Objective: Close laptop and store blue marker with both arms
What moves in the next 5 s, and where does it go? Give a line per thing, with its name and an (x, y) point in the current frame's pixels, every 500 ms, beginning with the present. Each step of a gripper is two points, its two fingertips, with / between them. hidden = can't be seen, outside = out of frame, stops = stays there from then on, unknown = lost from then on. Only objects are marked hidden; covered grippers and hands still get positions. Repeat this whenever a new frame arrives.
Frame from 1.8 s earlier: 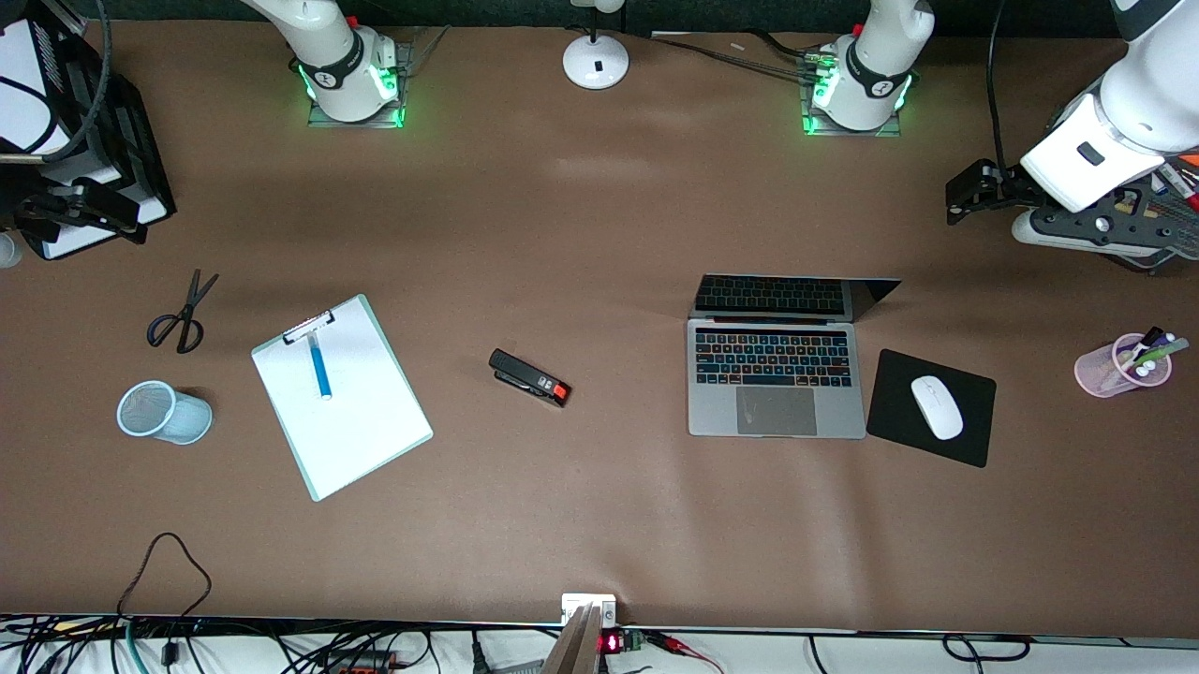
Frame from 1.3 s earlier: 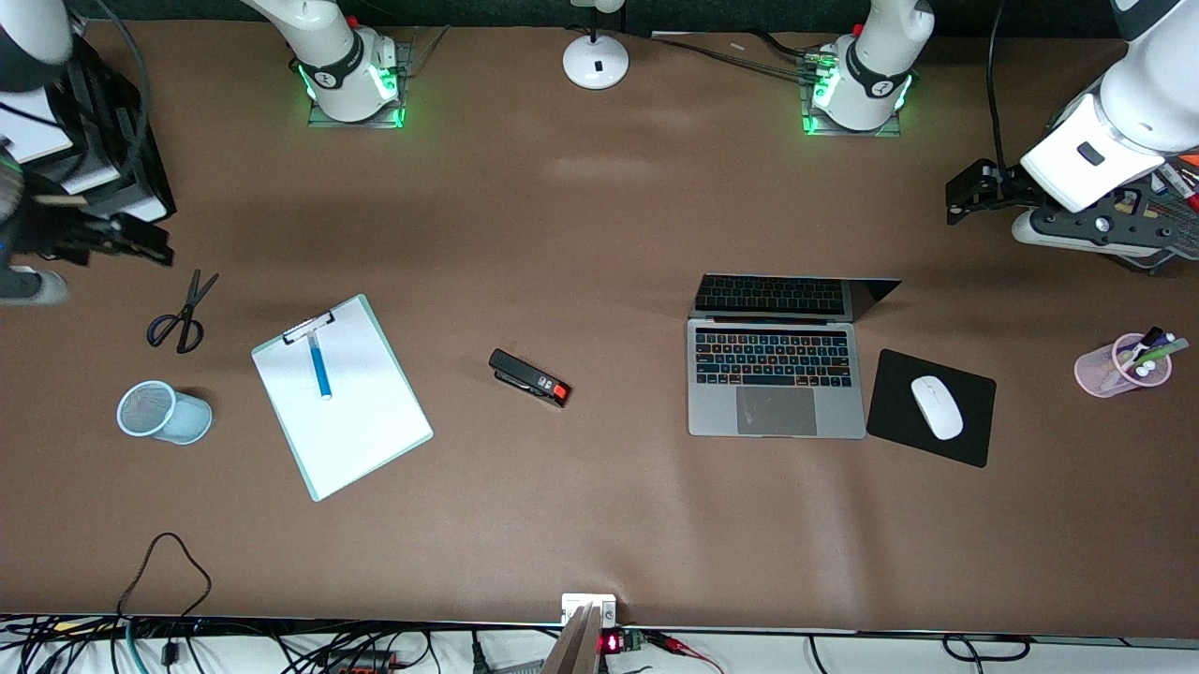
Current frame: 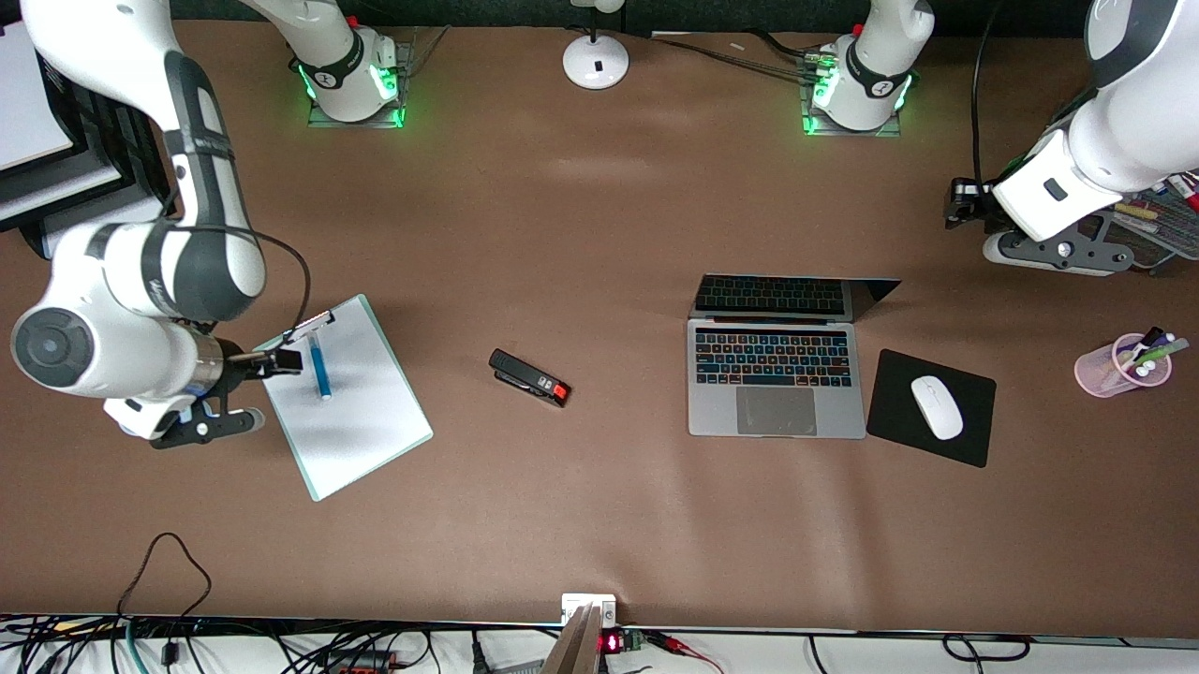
robot's left gripper: (948, 220)/(984, 224) (941, 214)/(941, 214) (855, 222)/(856, 222) (796, 233)/(797, 233) (793, 250)/(794, 250) (791, 278)/(792, 278) (799, 310)/(800, 310) (797, 338)/(797, 339) (788, 369)/(788, 370) (785, 390)/(786, 390) (783, 403)/(783, 403)
robot's right gripper: (235, 381)/(293, 370) (266, 390)/(320, 379) (288, 394)/(334, 378) (296, 399)/(337, 385) (298, 399)/(331, 385) (302, 396)/(329, 385) (303, 396)/(330, 385) (309, 393)/(328, 385) (316, 393)/(332, 386) stops

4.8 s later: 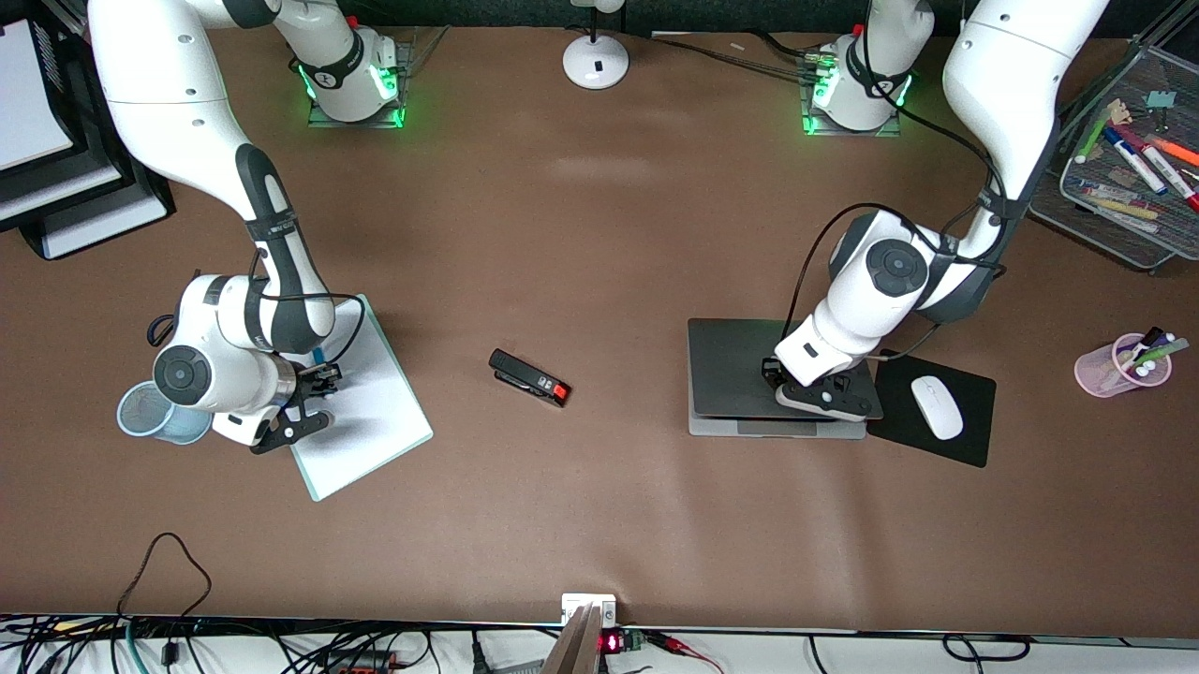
blue marker: (318, 363) (318, 363) (292, 373) (231, 375) (150, 386) (116, 385) (99, 377) (118, 382) (120, 390) (132, 392) (143, 395)
robot's left gripper: (782, 396)/(783, 396) (781, 409)/(782, 409) (779, 417)/(779, 417) (782, 421)/(782, 421) (817, 388)/(818, 388) (874, 323)/(879, 325) (893, 281)/(934, 291) (957, 241)/(1032, 249) stops
robot's right gripper: (320, 392)/(330, 388) (320, 394)/(329, 390) (296, 415)/(306, 412) (242, 405)/(252, 399) (152, 411)/(161, 401) (100, 390)/(107, 378) (100, 373)/(106, 362) (120, 382)/(125, 372) (123, 388)/(128, 379) (133, 389)/(137, 379) (147, 391)/(151, 381)

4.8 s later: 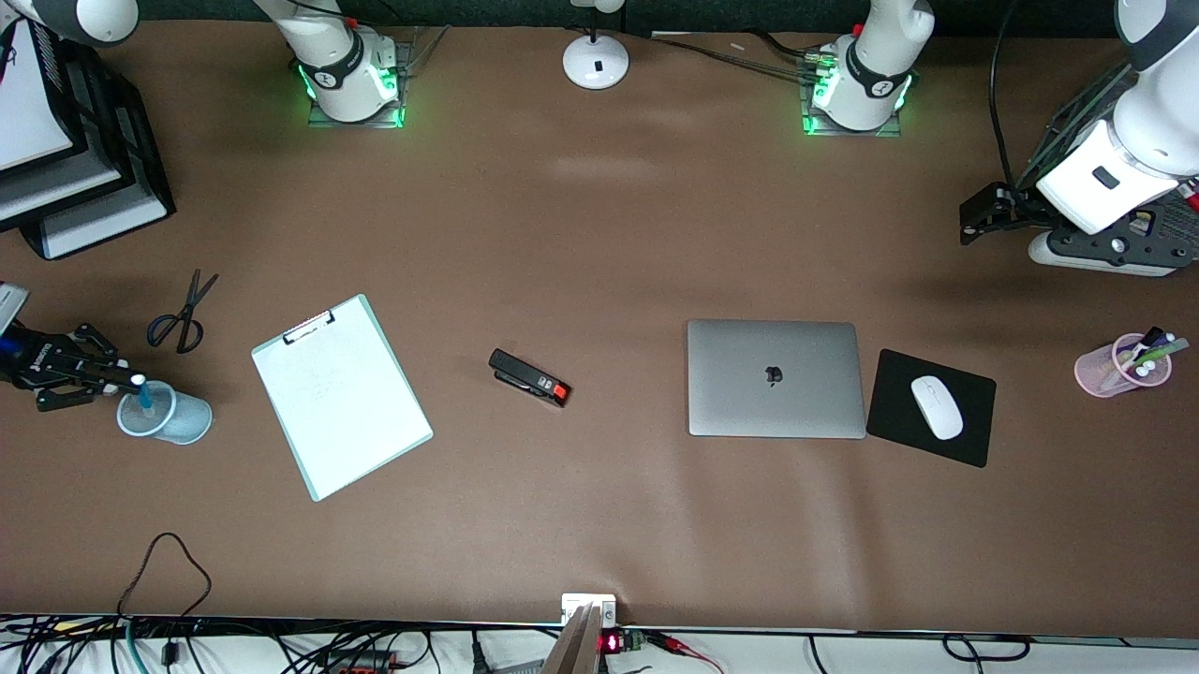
blue marker: (142, 393) (146, 398) (150, 403) (155, 406) stops
robot's right gripper: (143, 389)/(147, 380) (145, 392)/(149, 382) (149, 400)/(154, 391) (156, 402)/(160, 393) (154, 403)/(160, 391) (126, 413)/(149, 365) (95, 405)/(119, 349) (82, 409)/(107, 343) (144, 421)/(167, 353) (174, 394)/(213, 334) (185, 340)/(239, 304)

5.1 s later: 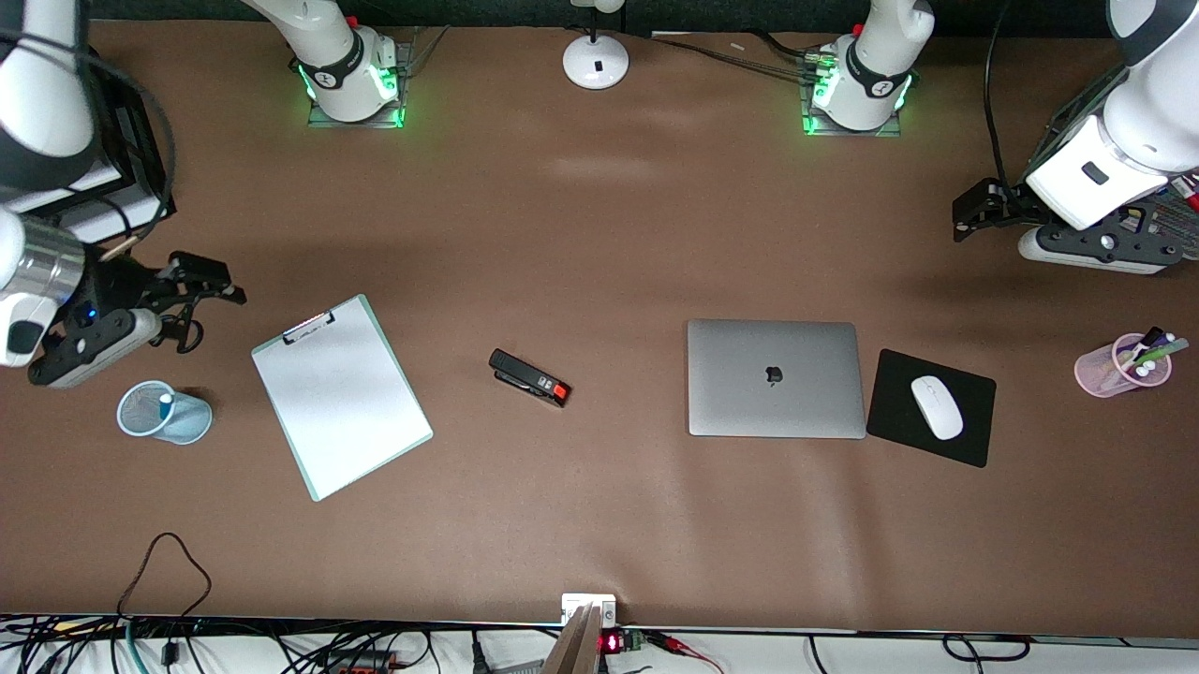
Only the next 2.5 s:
robot's right gripper: (184, 332)/(240, 298) (165, 272)/(233, 259) (69, 261)/(142, 258) (57, 244)/(132, 245) (58, 222)/(132, 224) (56, 211)/(130, 214)

